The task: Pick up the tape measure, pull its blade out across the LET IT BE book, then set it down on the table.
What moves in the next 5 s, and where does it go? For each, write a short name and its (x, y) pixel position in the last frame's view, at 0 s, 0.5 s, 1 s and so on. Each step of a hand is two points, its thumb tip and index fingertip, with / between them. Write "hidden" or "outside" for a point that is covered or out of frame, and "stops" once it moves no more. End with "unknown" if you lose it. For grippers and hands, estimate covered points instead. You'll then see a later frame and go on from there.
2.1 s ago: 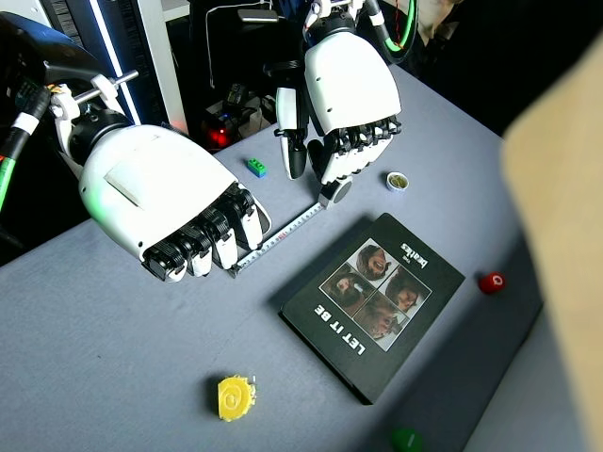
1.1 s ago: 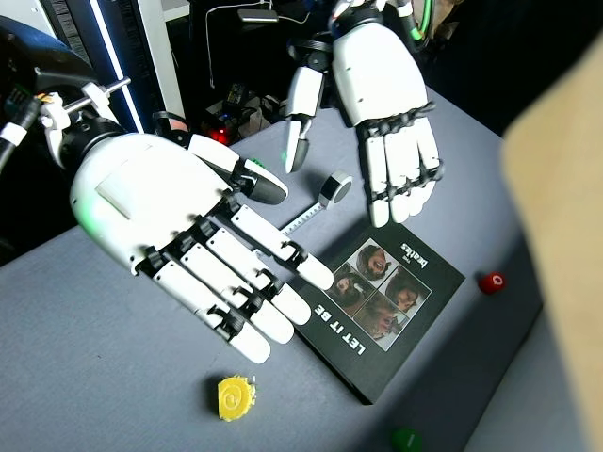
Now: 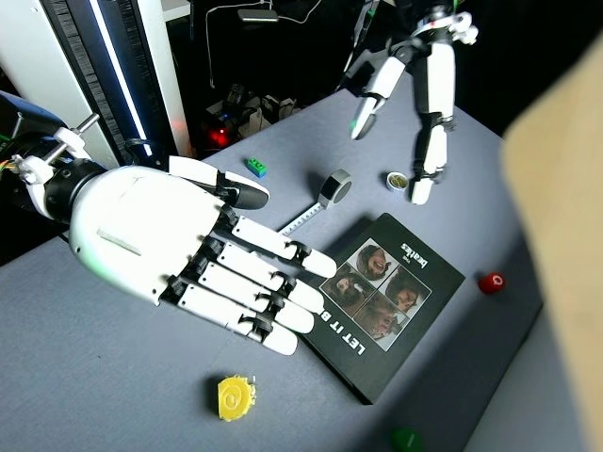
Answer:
left robot hand: (268, 198)/(334, 271) (275, 193)/(342, 243) (283, 188)/(350, 214) (292, 180)/(355, 192) (303, 169)/(363, 182) (307, 177)/(366, 187) (299, 182)/(359, 198) (287, 179)/(350, 210) (294, 175)/(357, 193) (297, 175)/(359, 190) (298, 173)/(359, 188)
right robot hand: (355, 137)/(417, 202) (339, 141)/(384, 198) (322, 145)/(351, 194) (311, 151)/(333, 194) (313, 153)/(338, 197) (314, 157)/(340, 201) (313, 163)/(336, 203) (313, 165)/(331, 204) (315, 169)/(333, 204) stops

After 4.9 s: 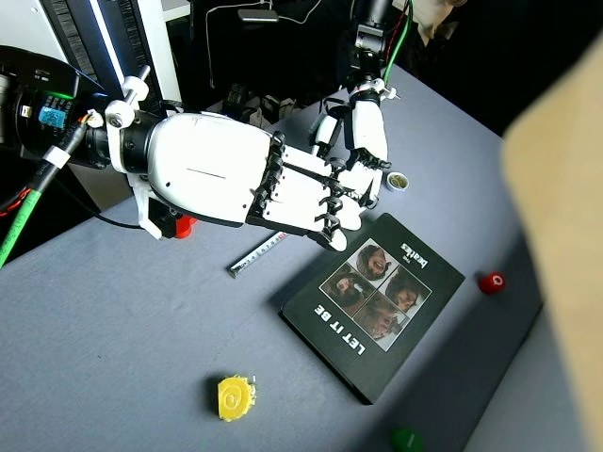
tape measure: (296, 222) (296, 222) (296, 222) (297, 221) (296, 218) (293, 214) (309, 221) (341, 233) (366, 239) (386, 241) (406, 243)
left robot hand: (298, 174)/(359, 189) (300, 169)/(361, 184) (300, 169)/(361, 184) (300, 169)/(361, 183) (303, 171)/(365, 184) (315, 182)/(382, 196) (310, 207)/(376, 235) (297, 226)/(343, 251) (304, 248)/(338, 273) (323, 272)/(352, 299) (343, 297)/(367, 325)
right robot hand: (316, 172)/(333, 204) (318, 177)/(333, 203) (320, 180)/(333, 202) (321, 181)/(333, 200) (321, 179)/(333, 196) (322, 174)/(337, 193) (337, 184)/(351, 201) (366, 190)/(375, 210) (388, 193)/(394, 213) (404, 194)/(411, 214) (420, 195)/(428, 215)

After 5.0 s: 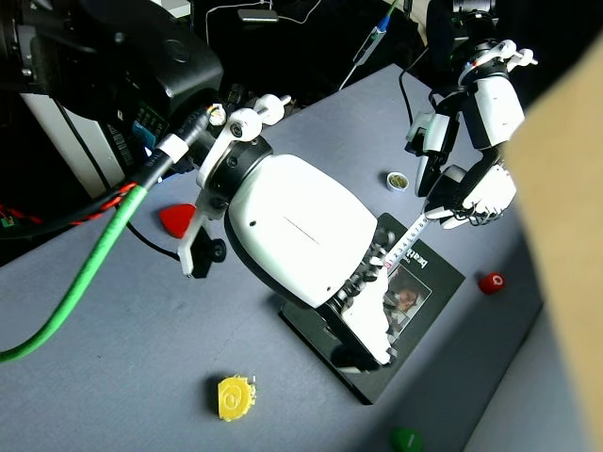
left robot hand: (343, 297)/(367, 325) (352, 297)/(383, 325) (358, 302)/(389, 330) (356, 304)/(386, 331) (351, 306)/(380, 333) (347, 309)/(377, 338) (344, 311)/(375, 341) (341, 313)/(371, 343) (339, 310)/(368, 339) (336, 310)/(351, 329) (334, 311)/(344, 324)

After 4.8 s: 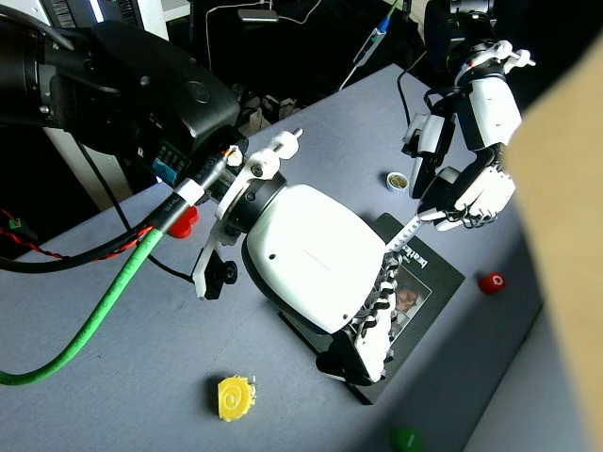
tape measure: (399, 240) (400, 241) (401, 241) (402, 242) (402, 242) (401, 243) (400, 243) (399, 242) (383, 256) (377, 261) (372, 266)
left robot hand: (334, 310)/(339, 321) (334, 312)/(351, 330) (334, 314)/(364, 338) (334, 315)/(376, 347) (333, 316)/(373, 347) (332, 316)/(369, 348) (331, 315)/(344, 330) (328, 315)/(333, 322) (297, 342)/(301, 350) (280, 352)/(287, 361) (264, 363)/(272, 371)

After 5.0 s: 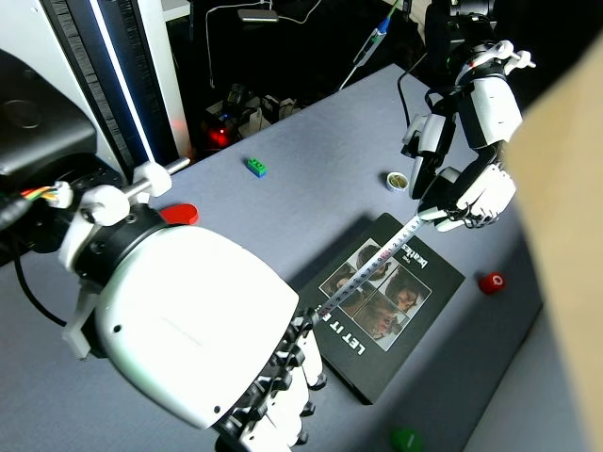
tape measure: (372, 266) (372, 268) (372, 271) (372, 274) (367, 280) (365, 281) (370, 284) (378, 285) (380, 276) (385, 273) (390, 273)
left robot hand: (264, 363)/(272, 371) (261, 368)/(270, 376) (259, 373)/(267, 380) (256, 378)/(265, 385) (245, 387)/(253, 394) (241, 389)/(249, 397) (242, 391)/(268, 415) (259, 362)/(315, 404) (293, 282)/(359, 313) (291, 222)/(357, 238) (279, 207)/(343, 217)
right robot hand: (414, 198)/(419, 216) (417, 198)/(423, 215) (421, 198)/(427, 215) (425, 199)/(432, 215) (423, 199)/(430, 215) (423, 199)/(430, 215) (425, 199)/(432, 215) (428, 199)/(434, 216) (427, 197)/(432, 216) (429, 200)/(433, 218) (429, 204)/(433, 221)

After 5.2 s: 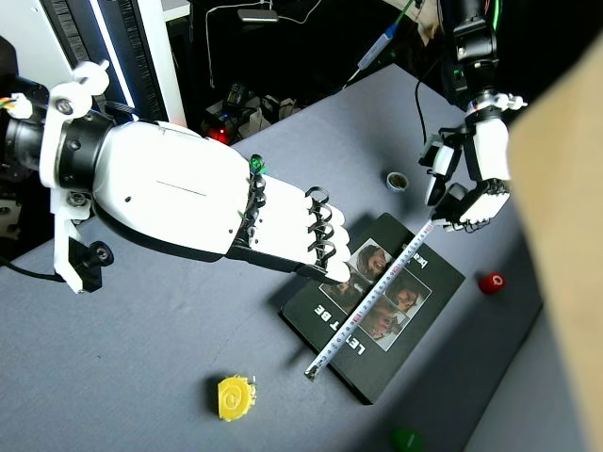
tape measure: (392, 272) (394, 267) (397, 262) (393, 260) (392, 260) (384, 263) (362, 261) (358, 232) (334, 225) (332, 227) (336, 232)
left robot hand: (278, 209)/(343, 219) (278, 210)/(343, 220) (278, 210)/(343, 221) (278, 210)/(343, 221) (278, 210)/(343, 221) (278, 210)/(342, 220) (276, 210)/(340, 221) (276, 216)/(343, 228) (278, 220)/(348, 239) (281, 222)/(349, 242) (285, 223)/(350, 244)
right robot hand: (429, 205)/(433, 222) (429, 206)/(433, 223) (436, 206)/(440, 223) (439, 207)/(444, 223) (440, 207)/(446, 223) (436, 207)/(441, 224) (422, 202)/(423, 220) (413, 178)/(416, 195) (389, 174)/(394, 192) (386, 176)/(390, 194) (388, 181)/(392, 198)

